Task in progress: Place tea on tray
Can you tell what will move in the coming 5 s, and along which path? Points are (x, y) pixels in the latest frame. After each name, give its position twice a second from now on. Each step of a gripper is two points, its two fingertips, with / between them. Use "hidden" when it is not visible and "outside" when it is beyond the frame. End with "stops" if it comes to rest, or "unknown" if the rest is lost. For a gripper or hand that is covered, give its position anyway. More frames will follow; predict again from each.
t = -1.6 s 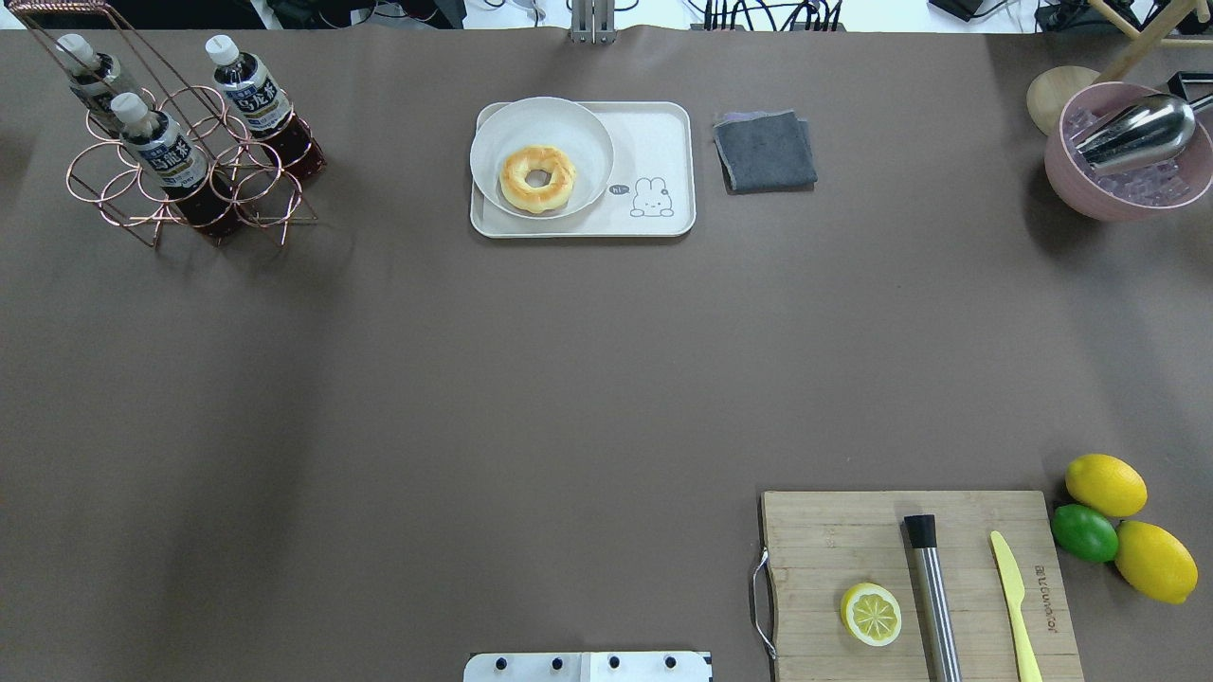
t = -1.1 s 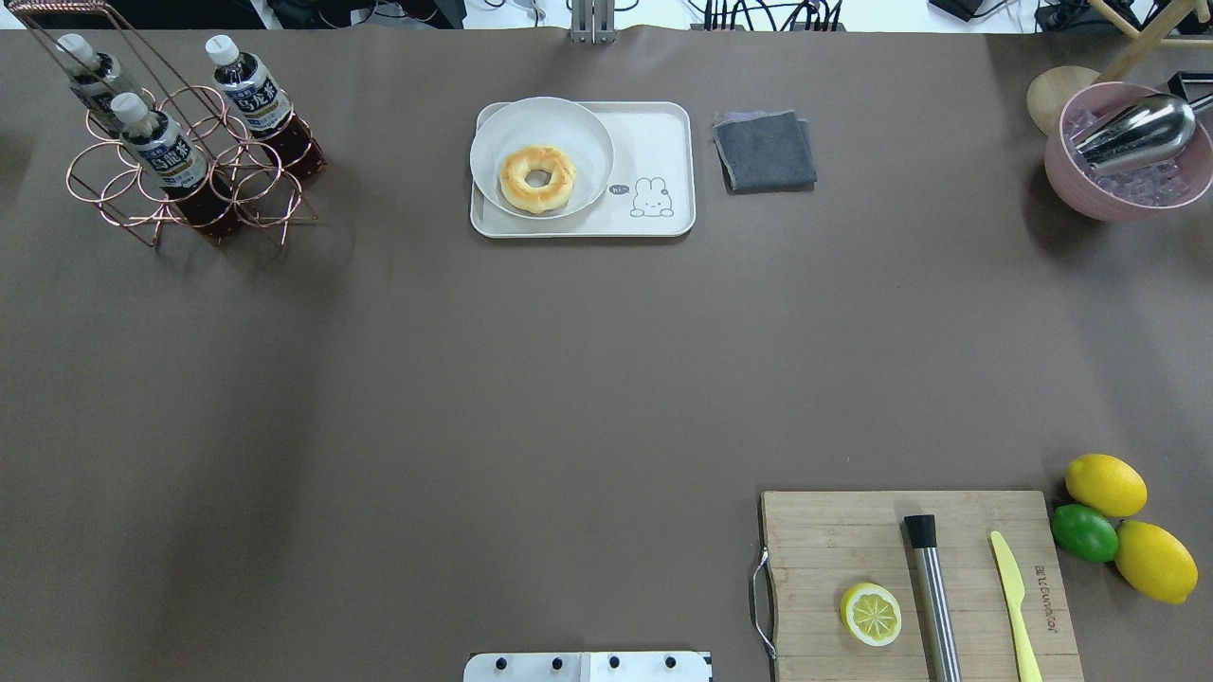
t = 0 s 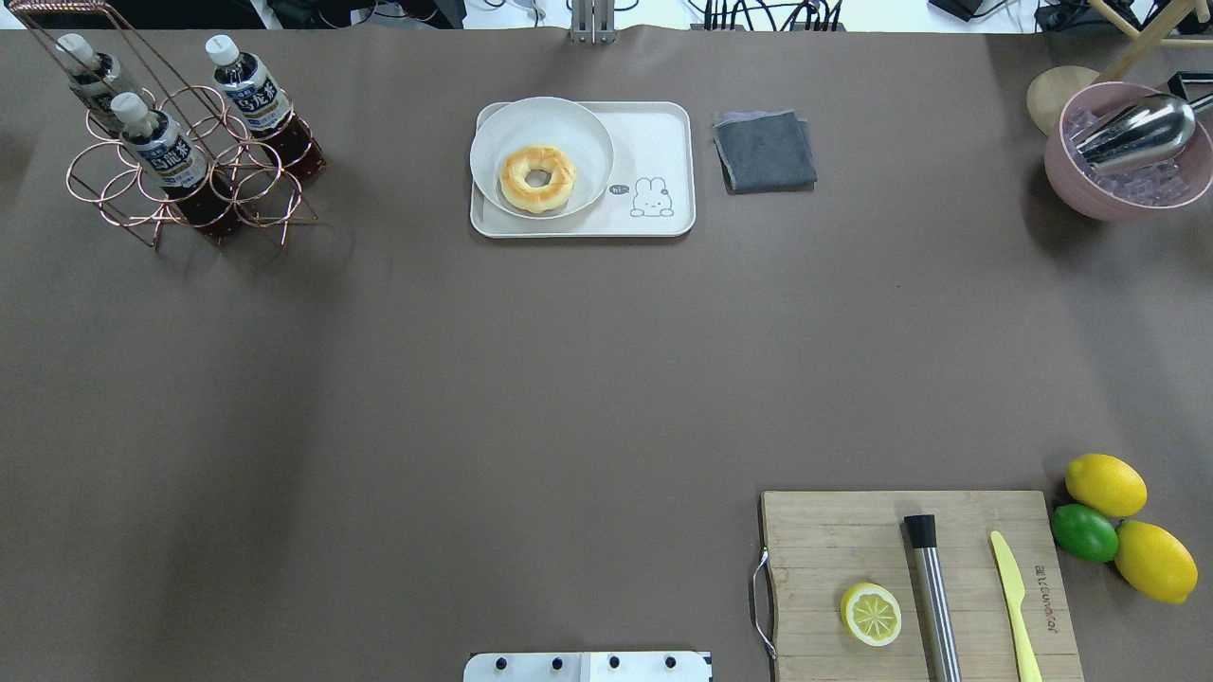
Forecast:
robot's left gripper: outside outside outside outside outside outside outside outside (36, 161)/(119, 161) (56, 112)/(141, 113) (72, 101)/(155, 104)

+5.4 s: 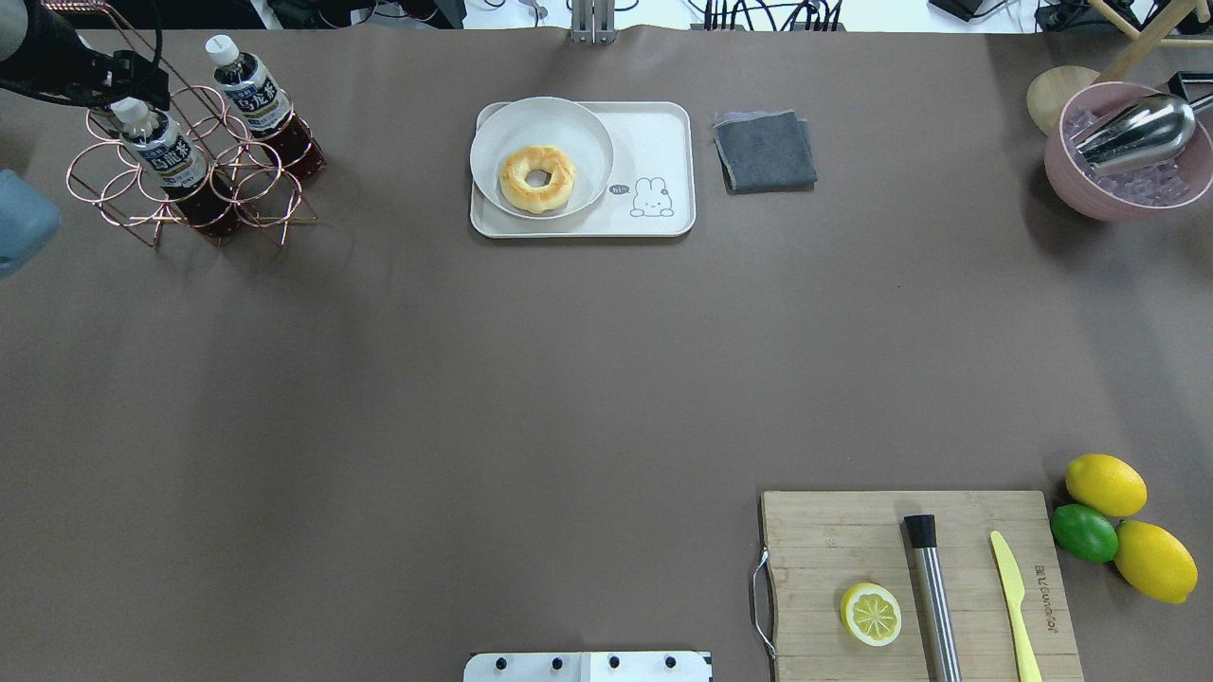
tea bottle with white cap: (178, 169) (178, 169) (178, 169) (178, 169) (178, 168) (160, 153) (142, 138) (173, 163) (210, 193) (247, 223) (377, 262)
robot's left gripper: (90, 95)/(164, 101) (99, 97)/(164, 103) (100, 102)/(162, 108) (106, 104)/(159, 109) (114, 106)/(153, 109) (121, 98)/(149, 101) (74, 64)/(104, 66) (14, 30)/(48, 32) outside/(36, 32) (171, 151)/(207, 148) (384, 228)/(421, 224)

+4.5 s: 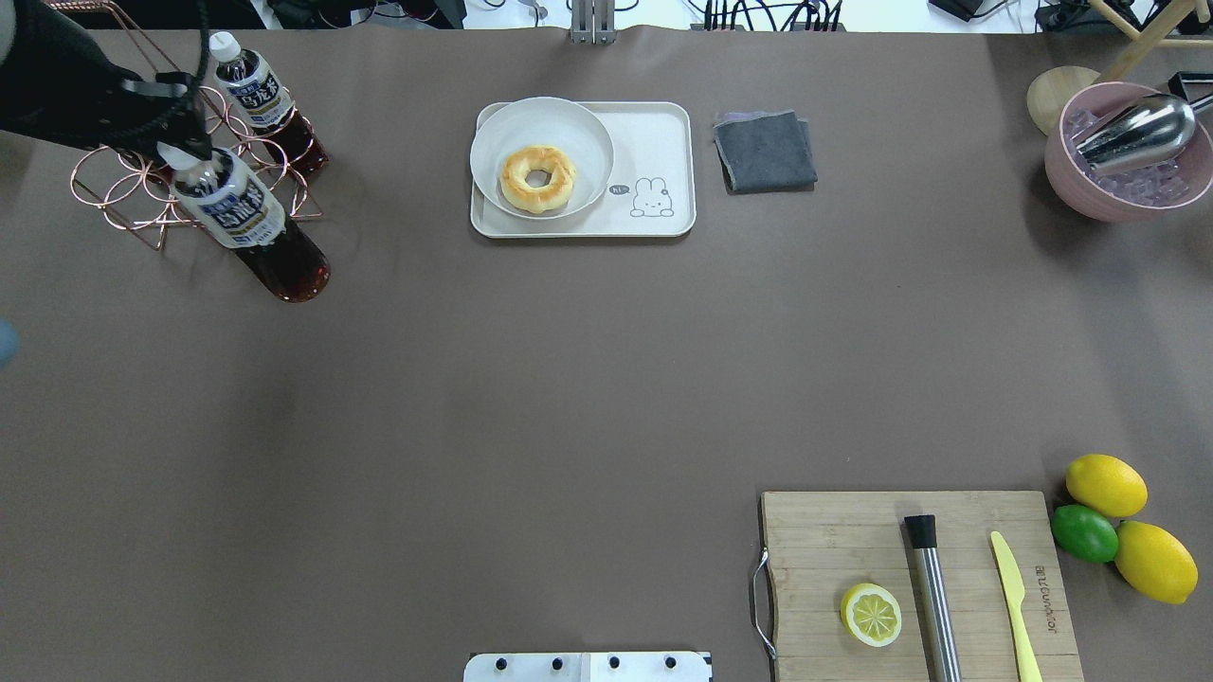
tea bottle with white cap: (248, 224) (380, 263) (512, 303) (577, 333) (584, 355) stops
robot's left gripper: (176, 153)/(213, 151) (389, 229)/(425, 225) (509, 276)/(544, 272) (554, 302)/(587, 299) (565, 322)/(596, 320) (561, 330)/(594, 328) (526, 306)/(612, 304) (446, 257)/(536, 256) (331, 245)/(416, 243) (98, 256)/(191, 264) outside
robot's right gripper: outside outside outside outside outside outside outside outside outside (1183, 182)/outside (952, 210)/(1034, 216)

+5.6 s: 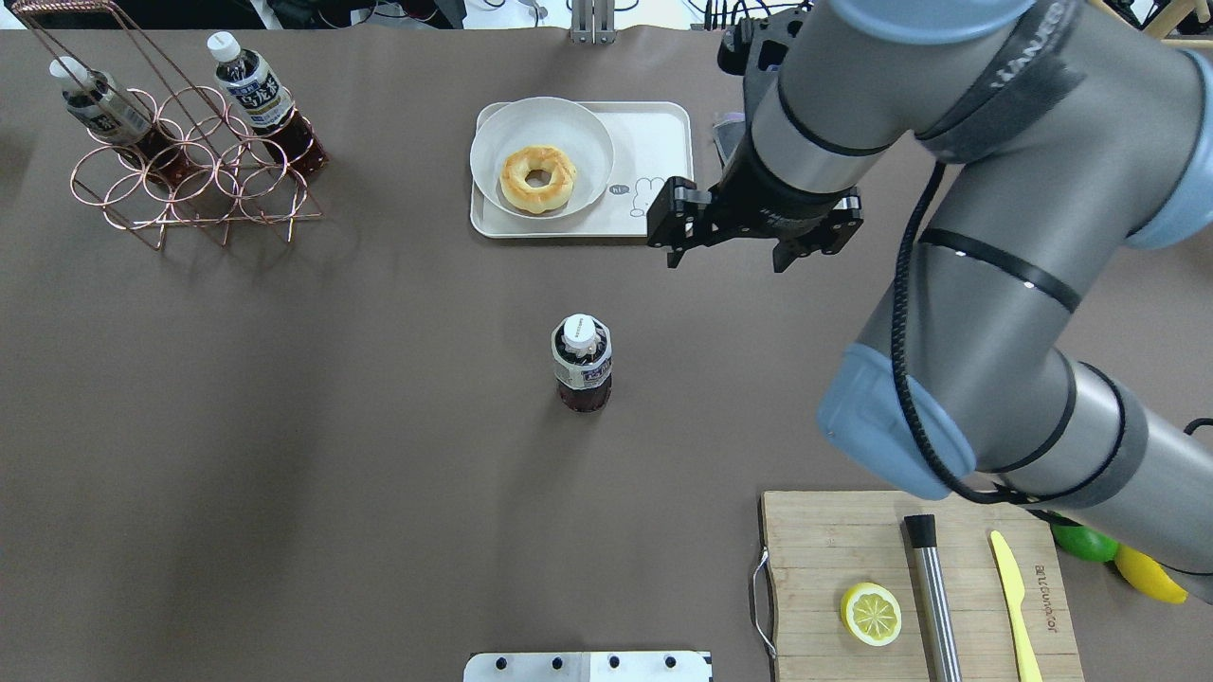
tea bottle with white cap: (584, 364) (584, 364) (584, 364) (584, 364) (584, 364) (584, 364) (584, 360) (587, 332) (618, 236) (640, 164) (654, 113)
robot's right gripper: (688, 255)/(784, 259) (591, 301)/(686, 301) (555, 318)/(645, 315) (550, 320)/(639, 316) (547, 324)/(622, 322) (553, 323)/(613, 322) (568, 323)/(599, 323) (569, 301)/(601, 301) (596, 204)/(629, 204) (636, 76)/(666, 76) (646, 29)/(674, 28)

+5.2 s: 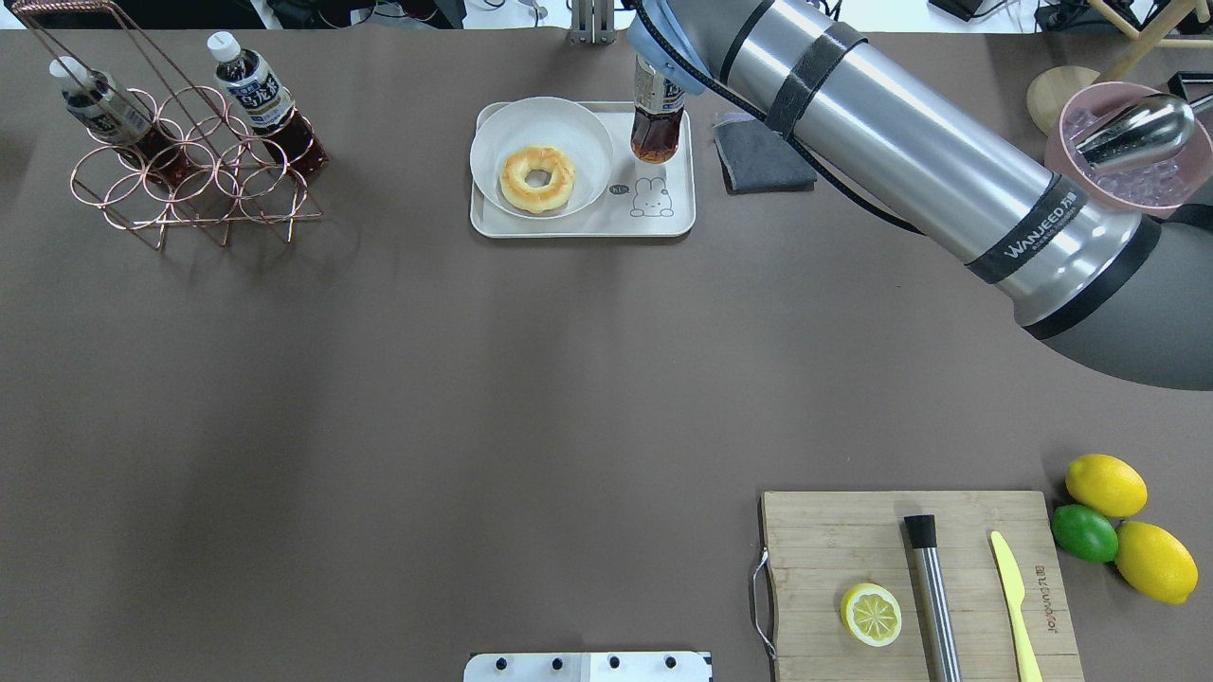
robot's right gripper: (650, 28)/(677, 28) (655, 42)/(681, 41) (652, 53)/(679, 53) (642, 45)/(698, 44) (645, 21)/(729, 25) (725, 100)/(819, 99) (965, 177)/(1059, 148) outside outside outside outside

